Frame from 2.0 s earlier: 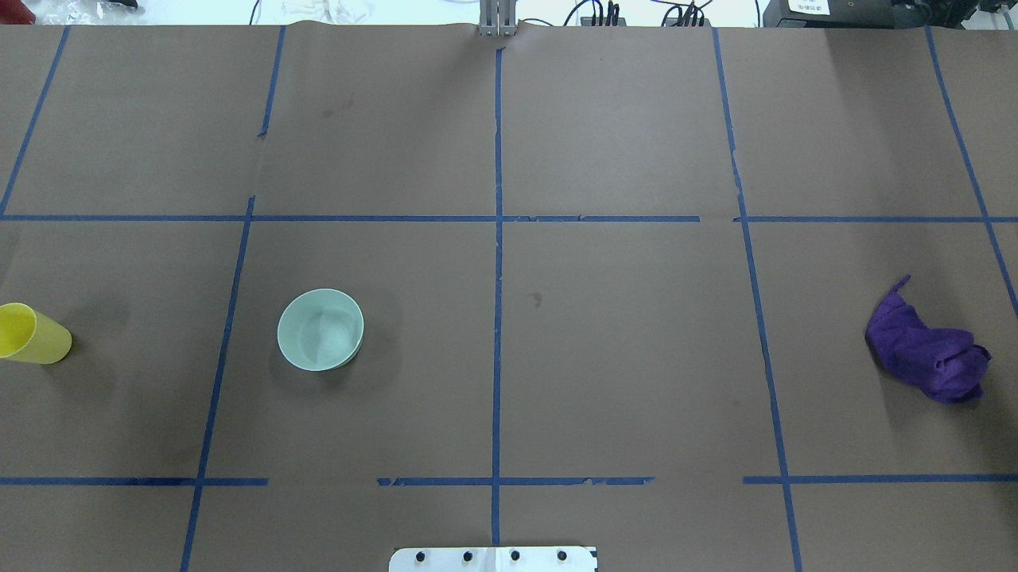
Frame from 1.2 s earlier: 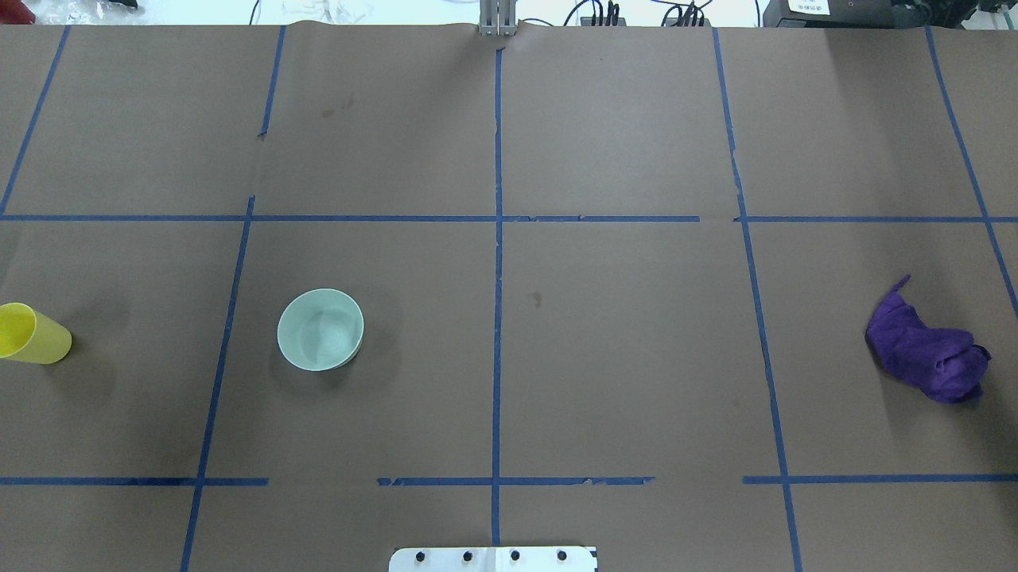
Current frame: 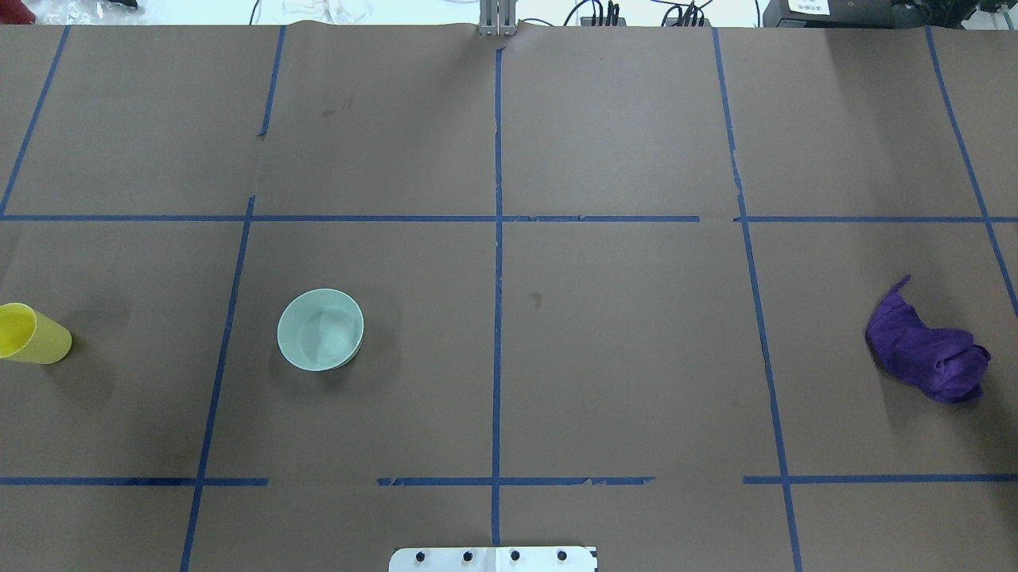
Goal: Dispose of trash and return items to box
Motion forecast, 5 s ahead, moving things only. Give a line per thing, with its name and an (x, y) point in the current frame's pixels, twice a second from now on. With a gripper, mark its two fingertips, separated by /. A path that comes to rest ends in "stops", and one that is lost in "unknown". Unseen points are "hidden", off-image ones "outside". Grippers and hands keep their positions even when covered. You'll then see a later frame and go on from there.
yellow cup: (32, 334) (32, 334) (32, 334) (32, 334) (32, 334) (32, 334) (34, 333) (46, 295) (59, 257) hidden hidden
robot's left gripper: outside outside outside outside/(5, 322) outside/(16, 345) outside/(24, 350) (18, 333)/(21, 334) (39, 308)/(40, 308) (50, 260)/(52, 260) (50, 217)/(52, 218) outside
robot's right gripper: outside outside outside outside outside outside outside outside (1016, 215)/outside (978, 228)/outside (958, 238)/outside

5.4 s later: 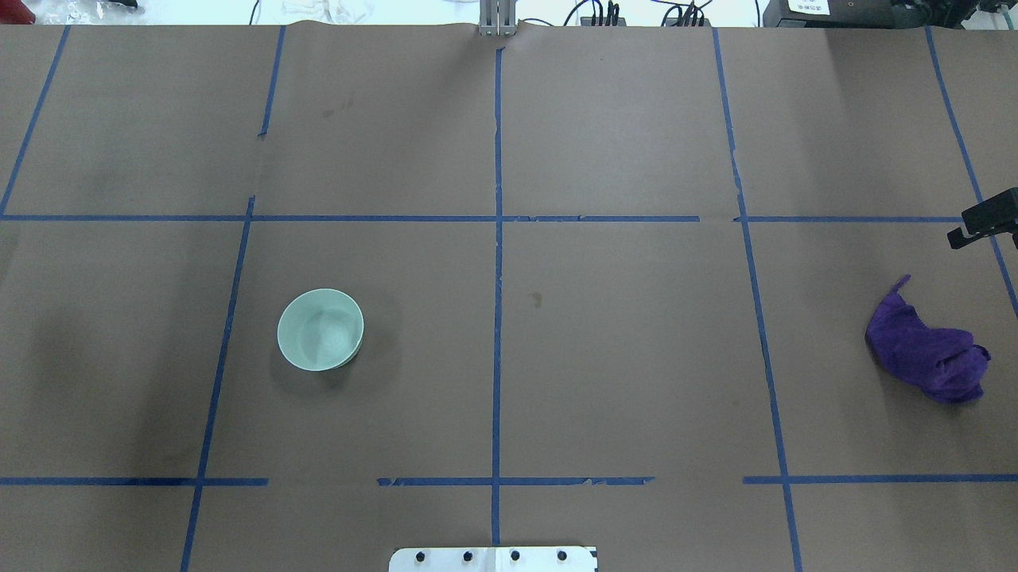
purple cloth: (927, 348) (927, 348) (927, 348) (927, 348) (927, 348) (927, 348) (927, 348) (927, 348) (925, 348) (911, 344) (923, 307)
robot's left gripper: outside outside outside outside outside outside outside outside outside/(42, 192) (92, 243)/(149, 242) (182, 292)/(242, 287)
robot's right gripper: (955, 240)/(1016, 241) (954, 240)/(1015, 240) (954, 240)/(1015, 240) (947, 245)/(1008, 245) (935, 250)/(996, 251) (904, 276)/(966, 277) (893, 315)/(956, 315) (888, 350)/(953, 348) (904, 364)/(958, 362) (924, 361)/(931, 360) (951, 308)/(954, 308)

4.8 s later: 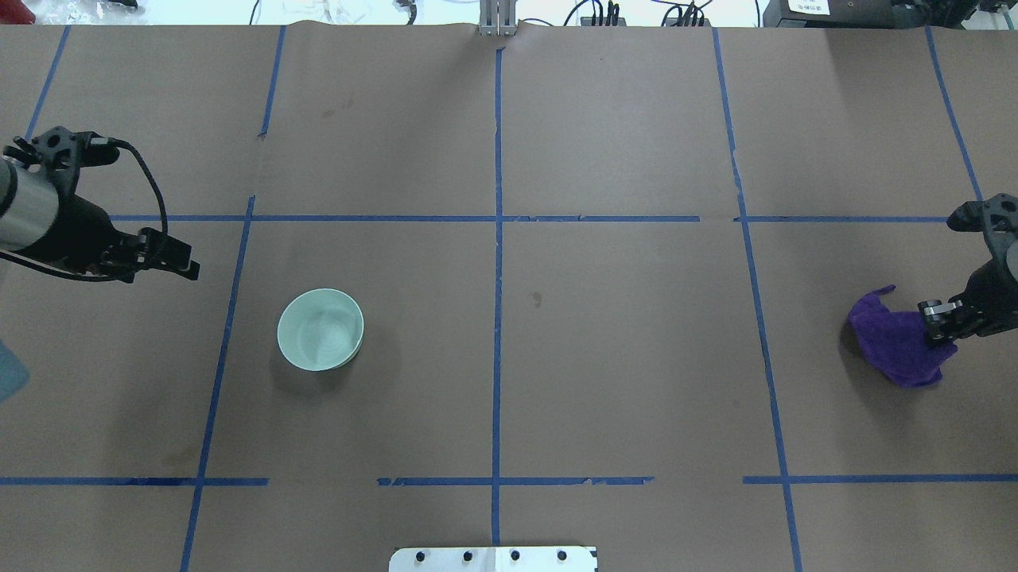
pale green bowl: (320, 331) (320, 331) (320, 331) (320, 331) (324, 328) (325, 311) (294, 260) (211, 192) (42, 183) hidden hidden
purple cloth: (900, 340) (951, 273) (1013, 211) hidden hidden hidden hidden hidden hidden hidden hidden
robot's left gripper: (134, 272)/(193, 270) (221, 304)/(280, 297) (256, 317)/(314, 311) (272, 331)/(324, 326) (294, 332)/(305, 331) (297, 325)/(299, 325) (268, 277)/(270, 277) (177, 198)/(179, 198) (8, 177)/(11, 177) outside outside
robot's right gripper: (931, 342)/(934, 342) (989, 269)/(992, 269) outside outside outside outside outside outside outside outside outside

